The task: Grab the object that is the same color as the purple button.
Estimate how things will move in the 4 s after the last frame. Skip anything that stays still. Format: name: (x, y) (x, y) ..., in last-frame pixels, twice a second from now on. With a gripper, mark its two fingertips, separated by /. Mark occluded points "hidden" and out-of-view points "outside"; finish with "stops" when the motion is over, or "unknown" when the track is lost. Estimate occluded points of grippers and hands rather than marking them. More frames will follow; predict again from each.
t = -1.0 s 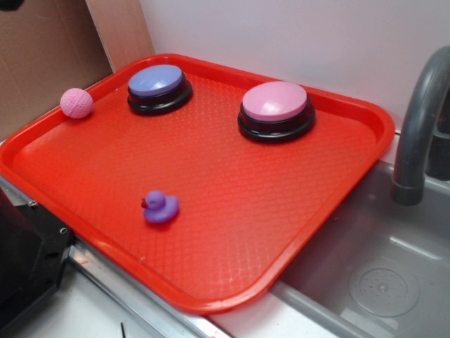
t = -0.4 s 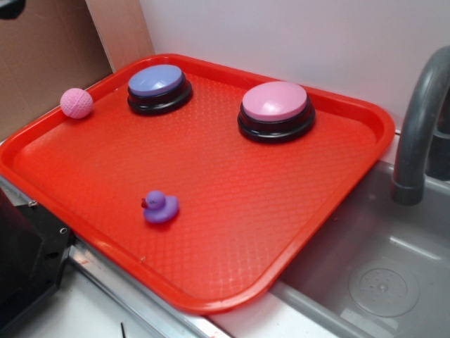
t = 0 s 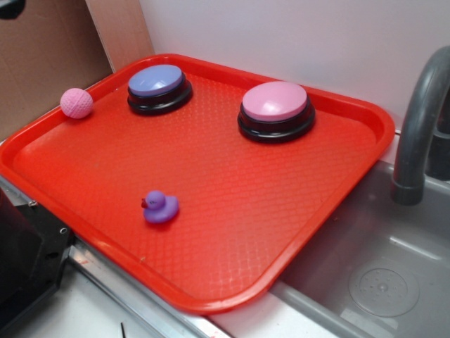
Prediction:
purple rubber duck: (160, 207) (160, 207) (160, 207) (160, 207) (160, 207) (157, 209) (131, 156) (82, 77) (52, 44)
robot's right gripper: outside/(8, 21) (58, 70)/(96, 88) (115, 143)/(154, 167) (125, 181)/(157, 208) (143, 204)/(173, 232) (149, 215)/(172, 236) (127, 161)/(147, 182) (67, 72)/(89, 92) (51, 57)/(75, 69)

